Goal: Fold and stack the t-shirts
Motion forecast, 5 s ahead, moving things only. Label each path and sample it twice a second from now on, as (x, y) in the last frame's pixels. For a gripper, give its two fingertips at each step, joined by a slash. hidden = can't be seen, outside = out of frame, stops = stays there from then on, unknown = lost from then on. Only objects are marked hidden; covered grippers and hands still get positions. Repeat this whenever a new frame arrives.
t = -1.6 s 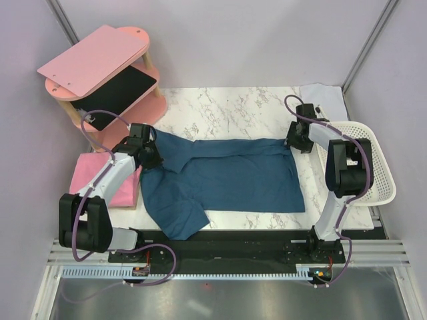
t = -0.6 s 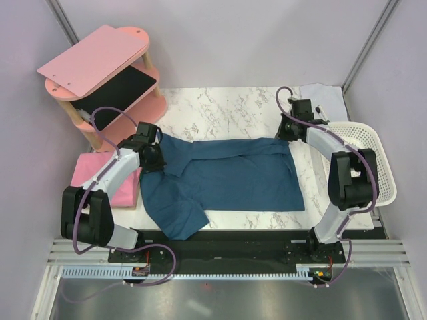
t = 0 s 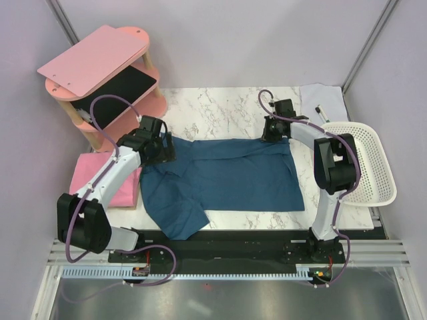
dark blue t-shirt: (218, 178) (222, 174) (226, 170) (229, 166) (230, 162) stops
robot's left gripper: (149, 163)/(172, 159) (170, 146)/(170, 146) (177, 144)/(177, 144) (185, 133)/(185, 133) (167, 138)/(189, 139) (176, 172)/(194, 163) (190, 153)/(201, 142) (190, 146)/(199, 136) (185, 151)/(195, 142) (192, 142)/(193, 142) (188, 128)/(188, 128)
robot's right gripper: (261, 141)/(261, 141) (265, 141)/(265, 141) (273, 134)/(273, 134) (278, 124)/(278, 124) (282, 124)/(282, 124) (284, 130)/(285, 131) (283, 129)/(284, 129) (283, 129)/(284, 129) (281, 132)/(282, 132) stops

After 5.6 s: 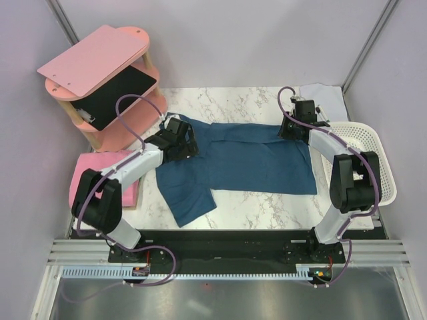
robot's left gripper: (173, 157)/(194, 152) (169, 162)/(191, 157) (174, 178)/(196, 178) (174, 181)/(196, 181) (176, 186)/(199, 188) (176, 199)/(198, 202) (167, 219)/(189, 217) (169, 219)/(187, 218) (180, 218)/(180, 218) (174, 209)/(174, 209) (173, 207)/(173, 207)
robot's right gripper: (278, 135)/(280, 135) (281, 138)/(290, 140) (289, 134)/(289, 134) (287, 138)/(287, 138) (296, 149)/(296, 149) (296, 156)/(298, 156) (300, 156)/(314, 161) (288, 181)/(300, 186) (292, 189)/(301, 195) (295, 196)/(305, 203) (295, 196)/(305, 202)

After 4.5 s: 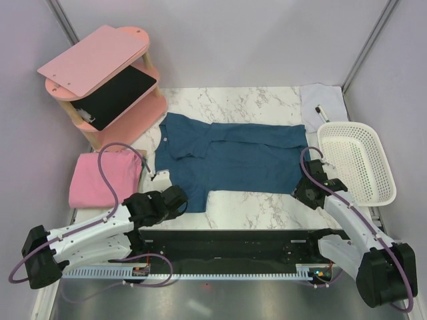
dark blue t-shirt: (229, 161) (229, 161) (229, 160) (229, 159) (230, 154) (231, 148) (232, 145) stops
robot's left gripper: (174, 209)/(174, 209) (173, 207)/(173, 207) (173, 207)/(173, 207) (172, 203)/(172, 203) (176, 176)/(176, 176) (172, 154)/(172, 154) (179, 135)/(179, 135) (177, 121)/(188, 121) (172, 131)/(194, 132) (184, 162)/(184, 162) (185, 169)/(185, 169)
robot's right gripper: (295, 196)/(305, 203) (295, 196)/(305, 202) (295, 188)/(301, 192) (294, 185)/(294, 185) (293, 168)/(293, 168) (293, 154)/(293, 154) (292, 147)/(292, 147) (284, 138)/(302, 146) (277, 131)/(297, 136) (282, 121)/(282, 121) (286, 132)/(286, 132)

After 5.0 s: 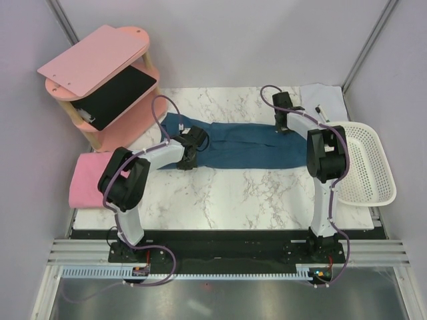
dark blue t-shirt: (232, 145) (243, 148) (242, 151) (237, 153) (236, 154) (232, 157) (226, 163) (224, 165) (224, 165) (229, 160) (231, 159)
robot's left gripper: (185, 168)/(185, 168) (186, 145)/(186, 145) (196, 129)/(196, 129) (221, 152)/(221, 152) (245, 198)/(245, 198) (241, 205)/(241, 205) (205, 216)/(205, 216) (186, 199)/(205, 202) (181, 199)/(202, 201) (179, 201)/(200, 204) (179, 203)/(200, 205)
robot's right gripper: (286, 132)/(286, 132) (287, 150)/(287, 150) (268, 181)/(268, 181) (268, 163)/(268, 163) (288, 143)/(288, 143) (278, 154)/(287, 156) (250, 149)/(263, 150) (234, 113)/(234, 113) (233, 113)/(233, 113) (252, 110)/(253, 110) (246, 101)/(256, 105)

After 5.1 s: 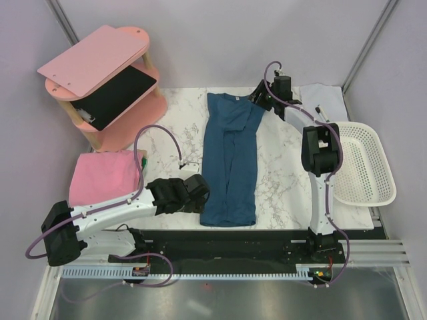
robot's right gripper: (247, 99)/(255, 103) (244, 107)/(251, 112) (244, 107)/(251, 111) (246, 108)/(253, 111) (248, 109)/(248, 109) (246, 97)/(246, 97) (252, 103)/(258, 106) (250, 110)/(256, 112) (249, 109)/(254, 112) (246, 109)/(251, 111) (241, 111)/(241, 111)

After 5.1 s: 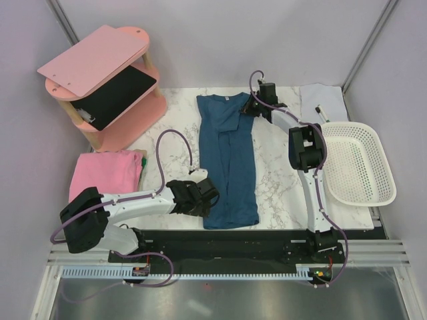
dark blue t-shirt: (228, 161) (228, 161) (230, 160) (230, 160) (230, 160) (230, 160) (230, 160) (230, 159) (230, 152) (230, 136) (230, 135)
robot's left gripper: (184, 208)/(204, 211) (183, 205)/(203, 208) (182, 207)/(201, 210) (182, 206)/(202, 209) (185, 210)/(204, 211) (198, 216)/(212, 215) (204, 218)/(212, 218) (207, 219)/(207, 219) (213, 196)/(213, 196) (208, 157)/(208, 157) (210, 139)/(217, 138)
robot's right gripper: (240, 111)/(240, 111) (232, 96)/(232, 96) (252, 90)/(252, 90) (249, 102)/(263, 107) (257, 139)/(273, 146) (256, 194)/(267, 199) (253, 213)/(261, 218) (252, 223)/(252, 223) (246, 194)/(246, 194) (242, 147)/(242, 147) (243, 136)/(243, 136)

